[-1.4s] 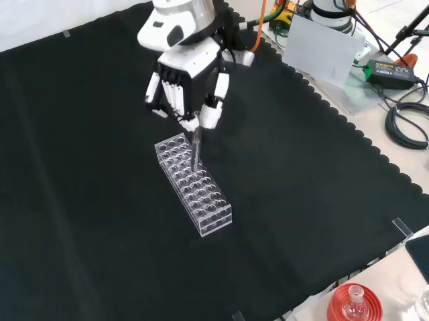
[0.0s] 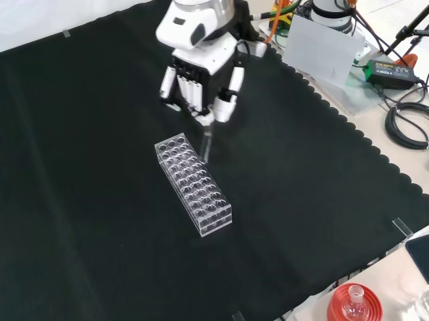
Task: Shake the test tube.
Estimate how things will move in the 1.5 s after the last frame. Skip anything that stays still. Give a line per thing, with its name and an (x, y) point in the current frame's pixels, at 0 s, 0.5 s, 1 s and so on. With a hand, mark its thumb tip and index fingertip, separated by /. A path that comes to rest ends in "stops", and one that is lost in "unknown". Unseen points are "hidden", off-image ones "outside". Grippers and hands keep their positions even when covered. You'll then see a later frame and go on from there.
clear glass test tube: (208, 134) (181, 116) (203, 132) (185, 117)
white five-fingered robot hand: (217, 118)/(208, 122) (189, 102)/(181, 105) (211, 114)/(203, 118) (192, 102)/(183, 105)

